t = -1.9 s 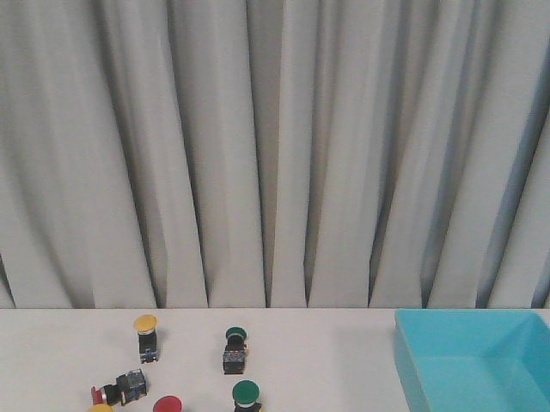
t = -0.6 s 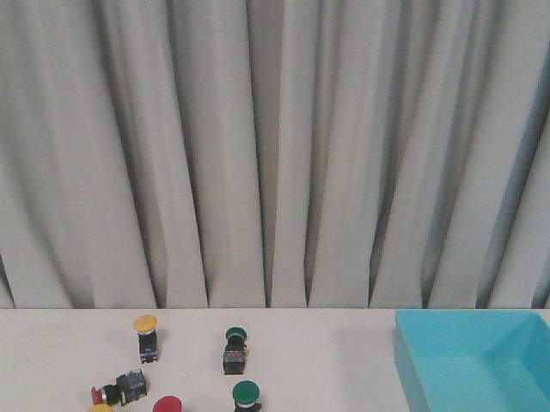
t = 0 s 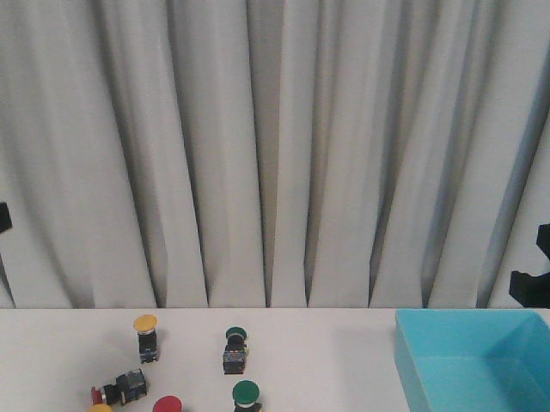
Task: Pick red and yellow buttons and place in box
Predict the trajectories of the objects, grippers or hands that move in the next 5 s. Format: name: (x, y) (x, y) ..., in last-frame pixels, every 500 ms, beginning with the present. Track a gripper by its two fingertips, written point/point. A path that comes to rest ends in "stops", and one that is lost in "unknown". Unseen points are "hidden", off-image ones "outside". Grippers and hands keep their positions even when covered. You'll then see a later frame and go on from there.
red push button: (168, 407) (168, 407) (168, 407) (168, 407) (168, 407) (168, 407) (168, 407) (168, 407) (167, 408) (167, 406) (252, 265)
robot's left gripper: outside (3, 240)/(25, 240) (66, 274)/(118, 283) (126, 341)/(163, 343) (139, 383)/(171, 386) (166, 384)/(198, 394) (156, 386)/(190, 395) outside (164, 409)/outside (166, 401)/(186, 407) (243, 245)/(261, 246)
robot's right gripper: (543, 237)/(544, 237) (462, 268)/(521, 257) (456, 282)/(516, 272) (460, 293)/(512, 285) (460, 307)/(512, 298) (462, 325)/(514, 316) (462, 329)/(514, 318) (462, 331)/(514, 321) (462, 331)/(514, 321) (463, 333)/(513, 317) (441, 317)/(483, 281)

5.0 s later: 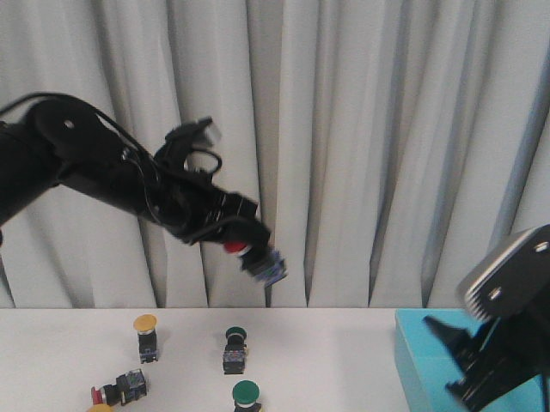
red push button: (255, 258) (358, 296) (371, 285) (383, 275) (390, 270) (392, 269) (391, 270) (389, 271) (402, 271) (424, 314) (446, 357)
robot's left gripper: (248, 241)/(265, 241) (354, 270)/(374, 271) (374, 272)/(397, 269) (373, 254)/(397, 245) (385, 255)/(408, 243) (388, 256)/(411, 245) (389, 262)/(425, 257) (402, 245)/(451, 240) (298, 181)/(340, 182) (198, 192)/(237, 204) (196, 197)/(235, 209)
robot's right gripper: (436, 320)/(476, 281) (348, 339)/(373, 279) (347, 319)/(377, 265) (372, 301)/(408, 255) (379, 291)/(402, 263) (379, 291)/(402, 264) (379, 294)/(402, 267) (374, 296)/(397, 270) (393, 288)/(419, 268) (489, 299)/(519, 299) (464, 409)/(489, 407)

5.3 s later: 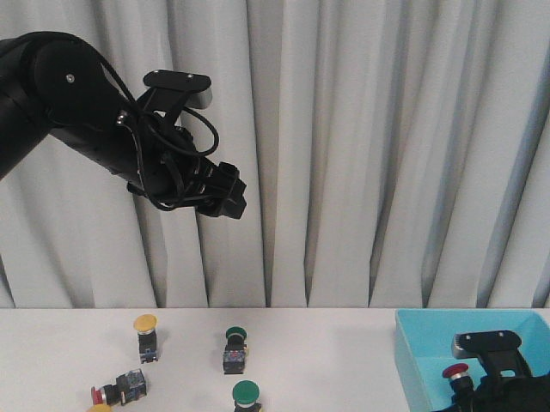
red push button: (461, 385) (450, 406) stops
yellow push button: (101, 409) (101, 409) (101, 409) (101, 409) (101, 409) (101, 409) hidden hidden (166, 299) (230, 284) (292, 274)
robot's left gripper: (195, 198)/(235, 209) (196, 219)/(234, 231) (168, 221)/(209, 232) (92, 324)/(134, 331) (92, 387)/(132, 397) (75, 409)/outside outside outside (154, 295)/(175, 290) (257, 249)/(276, 243) (294, 261)/(314, 255)
robot's right gripper: outside outside (439, 303)/(473, 298) (463, 252)/(502, 245) (467, 246)/(507, 239) (464, 248)/(503, 241) (464, 248)/(503, 242) (463, 249)/(502, 242) (383, 282)/(411, 245) (299, 306)/(321, 257) (300, 300)/(322, 252)

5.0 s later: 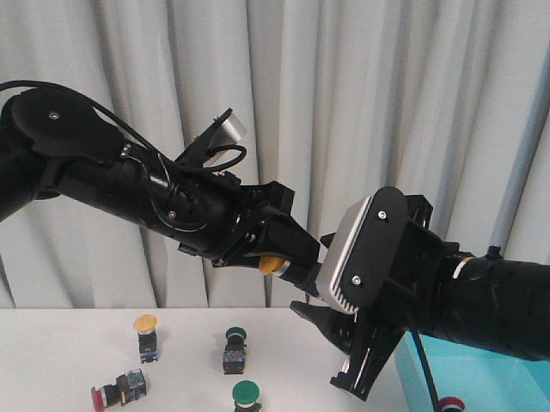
yellow push button: (295, 274) (294, 276) (292, 277) (291, 278) (310, 264) (418, 232) (507, 244) (510, 333) (513, 389) hidden (515, 410)
robot's left gripper: (294, 261)/(314, 255) (294, 267)/(314, 261) (288, 274)/(309, 269) (289, 264)/(325, 257) (278, 213)/(310, 209) (150, 235)/(172, 237) (133, 240)/(133, 240) (129, 242)/(129, 242) (129, 242)/(129, 242) (129, 243)/(129, 243) (136, 237)/(136, 237)
robot's right gripper: (300, 300)/(322, 252) (303, 299)/(316, 272) (300, 307)/(313, 280) (301, 308)/(312, 283) (308, 296)/(321, 274) (417, 249)/(436, 238) (497, 279)/(517, 273) (516, 392)/(538, 391) outside outside (526, 226)/outside

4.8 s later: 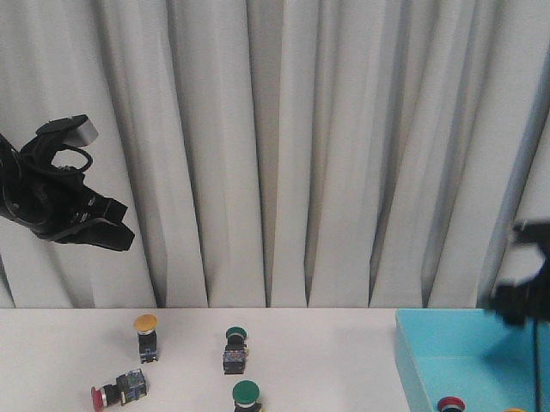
robot's left gripper: (129, 242)/(129, 242) (146, 229)/(146, 229) (147, 227)/(147, 227) (148, 228)/(148, 228) (76, 162)/(76, 162) outside outside outside stops
robot's right gripper: (503, 315)/(546, 313) outside outside outside outside outside outside outside outside outside outside

